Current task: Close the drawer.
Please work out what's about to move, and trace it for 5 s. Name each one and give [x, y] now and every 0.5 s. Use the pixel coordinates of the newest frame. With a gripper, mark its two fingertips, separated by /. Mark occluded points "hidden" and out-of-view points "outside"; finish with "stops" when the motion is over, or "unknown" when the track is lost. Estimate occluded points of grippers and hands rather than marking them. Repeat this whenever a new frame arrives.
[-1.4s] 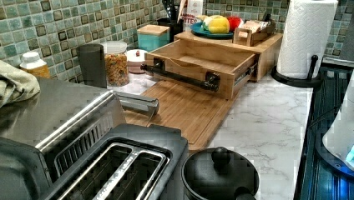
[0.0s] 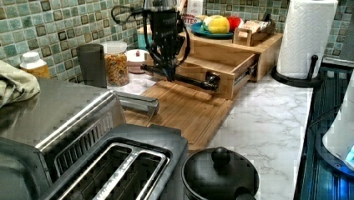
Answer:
wooden drawer with black handle: [202, 66] [202, 66] [202, 66] [202, 66] [204, 65] [210, 61] [219, 55] [226, 51] stops
black robot gripper: [169, 81]/[173, 80] [171, 90]/[175, 90] [169, 85]/[173, 85] [172, 85]/[176, 84] [173, 83]/[177, 82] [181, 78]/[185, 77] [194, 71]/[197, 69] [204, 65]/[206, 64] stops

